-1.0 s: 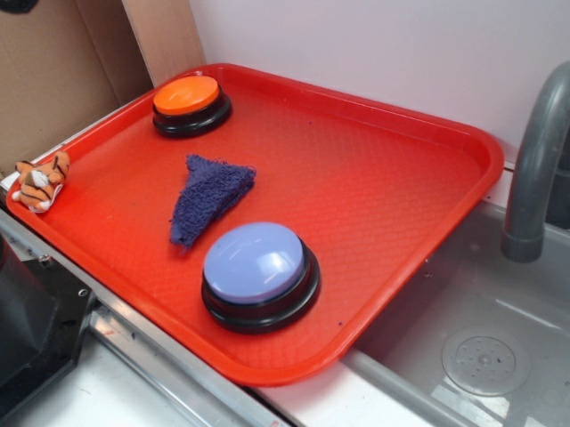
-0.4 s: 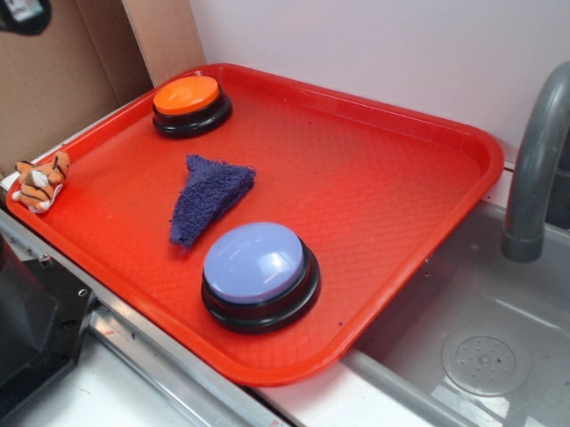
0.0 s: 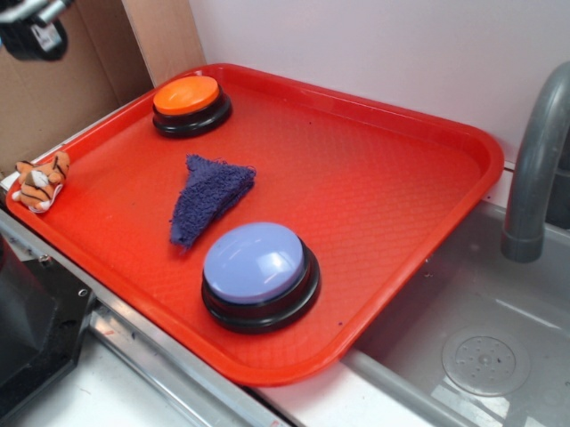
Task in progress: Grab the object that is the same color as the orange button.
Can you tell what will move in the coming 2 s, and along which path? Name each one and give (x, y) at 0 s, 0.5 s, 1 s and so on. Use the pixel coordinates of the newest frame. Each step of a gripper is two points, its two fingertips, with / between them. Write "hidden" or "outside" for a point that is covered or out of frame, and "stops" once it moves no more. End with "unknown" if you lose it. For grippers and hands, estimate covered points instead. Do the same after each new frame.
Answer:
orange plush tiger: (41, 181) (41, 181) (41, 181) (39, 176) (38, 170)
robot's right gripper: outside/(51, 66) outside/(58, 120) outside/(60, 158) (21, 188)/(69, 183) (30, 187)/(66, 183)

